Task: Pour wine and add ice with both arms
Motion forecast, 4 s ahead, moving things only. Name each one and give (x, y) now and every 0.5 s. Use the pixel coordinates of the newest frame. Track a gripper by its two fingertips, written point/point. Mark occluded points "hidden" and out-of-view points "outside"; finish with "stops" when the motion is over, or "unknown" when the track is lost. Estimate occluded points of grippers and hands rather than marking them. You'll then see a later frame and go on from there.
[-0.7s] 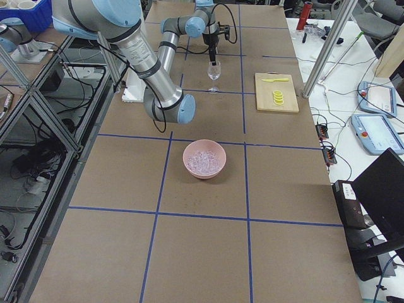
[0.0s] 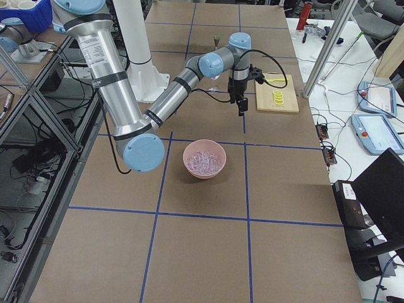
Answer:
robot's right gripper: (232, 102)/(240, 114) (228, 144)/(238, 160) (209, 187)/(213, 208) (205, 193)/(208, 215) stops

